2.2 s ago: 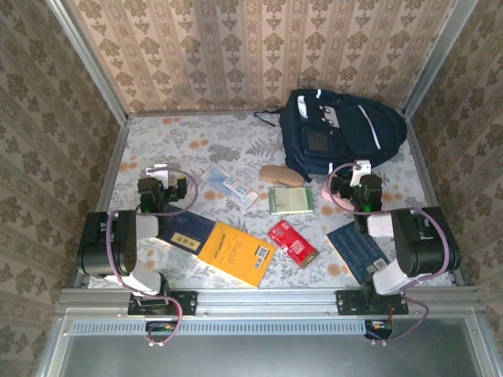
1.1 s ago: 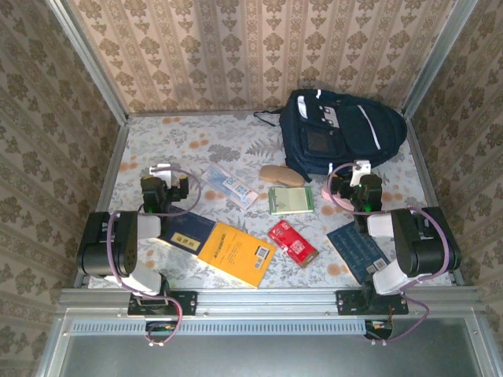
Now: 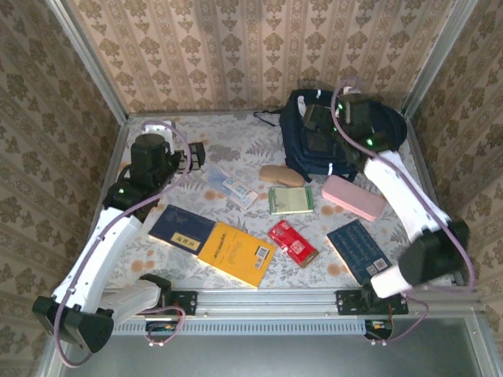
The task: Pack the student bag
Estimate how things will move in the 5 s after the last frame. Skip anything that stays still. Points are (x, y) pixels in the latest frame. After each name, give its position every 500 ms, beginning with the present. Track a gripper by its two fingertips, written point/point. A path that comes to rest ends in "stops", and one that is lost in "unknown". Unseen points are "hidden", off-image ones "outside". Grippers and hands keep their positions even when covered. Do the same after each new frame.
navy blue backpack: (340, 132) (337, 133) (318, 135) (244, 140) (224, 141) (224, 141) (221, 142) (214, 144) stops
tan glasses case: (281, 176) (281, 176) (269, 179) (223, 193) (213, 193) (213, 193) (212, 194) (210, 195) stops
clear plastic stationery pouch: (229, 186) (229, 186) (224, 189) (203, 199) (196, 201) stops
robot's left gripper: (165, 147)/(198, 145) (174, 157)/(204, 156) (178, 158)/(208, 158) (177, 159)/(207, 158) (176, 161)/(206, 160) (177, 161)/(207, 160) (179, 161)/(208, 161) (178, 162)/(207, 161) (195, 147)/(219, 142) (215, 146)/(235, 141) (236, 152)/(248, 147)
robot's right gripper: (311, 112)/(339, 121) (322, 115)/(344, 127) (304, 125)/(324, 136) (219, 127)/(236, 140) (256, 123)/(279, 129) (280, 127)/(296, 133) (281, 140)/(283, 141) (270, 154)/(271, 154) (273, 139)/(297, 135) (309, 140)/(333, 129) (301, 169)/(315, 166)

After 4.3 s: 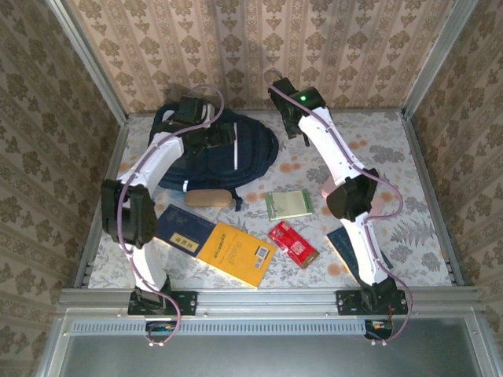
navy blue backpack: (211, 146) (211, 146) (211, 146) (214, 146) (213, 138) (212, 135) (211, 136) (210, 137) (210, 139) stops
robot's left gripper: (209, 142)/(231, 136) (228, 152)/(244, 147) (243, 150)/(247, 148) (247, 151)/(247, 151) (237, 130)/(237, 130) (218, 109)/(218, 109) (208, 111)/(209, 111) (207, 116)/(207, 116) stops
robot's right gripper: (300, 129)/(325, 121) (305, 161)/(328, 154) (297, 179)/(305, 178) (281, 179)/(291, 177) (273, 168)/(288, 167) (247, 180)/(258, 173) (222, 195)/(232, 182) (215, 184)/(221, 177) (212, 186)/(212, 186) (221, 182)/(222, 181) (239, 169)/(239, 169)

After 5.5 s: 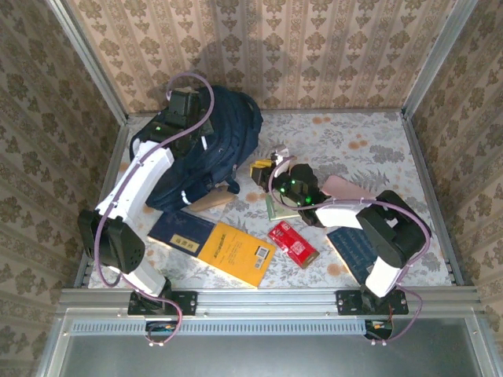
navy blue backpack: (198, 148) (197, 147) (197, 148) (196, 148) (197, 148) (199, 148) (207, 146) (217, 143) stops
robot's left gripper: (200, 121)/(201, 120) (198, 120)/(199, 120) (198, 122)/(198, 121) (198, 122)/(198, 121) (198, 122)/(199, 121) (205, 122)/(206, 122) (233, 117)/(234, 117) (228, 119)/(228, 119) (223, 116)/(223, 116) stops
robot's right gripper: (251, 165)/(256, 162) (234, 181)/(242, 171) (225, 177)/(234, 168) (235, 172)/(236, 170) (240, 169)/(241, 168) (252, 158)/(253, 157) (254, 166)/(255, 166) (288, 161)/(297, 158) (260, 173)/(272, 164) (254, 166)/(268, 158) (254, 157)/(261, 153)

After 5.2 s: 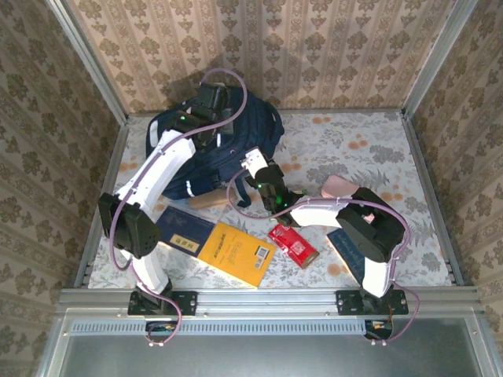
navy blue backpack: (215, 143) (216, 144) (217, 144) (217, 145) (217, 146) (211, 147) (205, 149) (200, 149) (195, 148) (191, 147) (191, 147)
robot's left gripper: (220, 118)/(221, 118) (222, 115)/(222, 115) (223, 116)/(224, 116) (223, 118)/(224, 118) (227, 118)/(228, 119) (238, 102)/(254, 108) (187, 143)/(204, 133) (189, 193)/(195, 178) (197, 193)/(201, 178) (198, 183)/(198, 183) (193, 182)/(193, 181)
robot's right gripper: (258, 156)/(260, 155) (267, 150)/(267, 150) (264, 157)/(267, 154) (266, 158)/(267, 157) (272, 153)/(273, 153) (272, 159)/(273, 159) (244, 185)/(244, 185) (228, 184)/(228, 183) (224, 186)/(225, 185) (226, 191)/(226, 190) (249, 178)/(250, 177)

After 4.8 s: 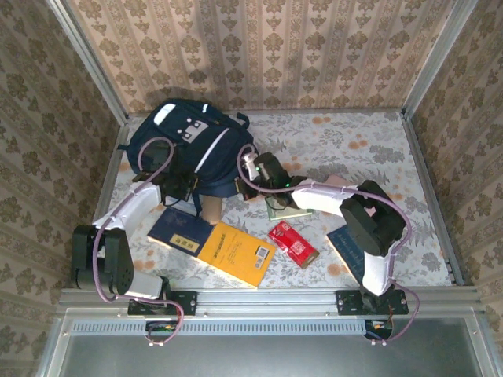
navy blue backpack: (189, 147) (193, 146) (251, 136) (245, 143) (239, 147) (239, 148) (239, 148) (238, 148) (235, 146) (232, 145) (229, 148)
robot's left gripper: (194, 182)/(194, 181) (192, 177)/(192, 177) (227, 143)/(227, 142) (201, 169)/(210, 157) (207, 184)/(214, 172) (221, 185)/(222, 184) (218, 180)/(218, 180) (212, 168)/(212, 168) (204, 154)/(204, 154) (203, 151)/(203, 151) (203, 144)/(203, 143)
robot's right gripper: (239, 183)/(240, 183) (255, 165)/(256, 165) (285, 162)/(285, 162) (252, 188)/(252, 188) (233, 188)/(233, 188) (233, 190)/(234, 190) (244, 189)/(244, 189) (265, 180)/(266, 180) (277, 164)/(278, 164) (280, 142)/(280, 142) (289, 142)/(297, 144)

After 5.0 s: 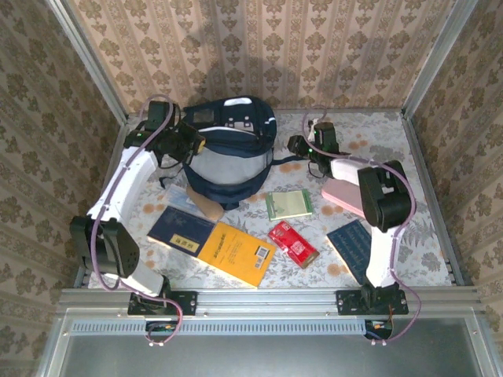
navy blue backpack: (229, 148) (237, 148) (241, 149) (243, 149) (242, 148) (241, 149) (233, 148) (215, 142) (216, 141) (223, 143) (227, 142)
tan glasses case: (204, 202) (205, 201) (205, 201) (205, 201) (205, 201) (205, 201) (203, 202) (195, 205) stops
small green notebook: (288, 204) (289, 204) (291, 205) (297, 205) stops
robot's left gripper: (202, 144)/(202, 143) (224, 141)/(224, 140) (239, 144)/(240, 144) (231, 137)/(250, 136) (252, 147)/(268, 161) (253, 148)/(257, 152) (220, 125)/(221, 125) (199, 109)/(200, 109) (191, 108)/(192, 107) (214, 114)/(215, 114) (219, 116)/(220, 116)
robot's right gripper: (289, 141)/(297, 144) (260, 158)/(262, 157) (250, 161)/(253, 163) (261, 147)/(264, 150) (263, 146)/(265, 148) (263, 147)/(264, 149) (257, 144)/(261, 144) (225, 182)/(238, 175) (202, 218)/(211, 199) (195, 214)/(202, 191) (199, 212)/(206, 192)

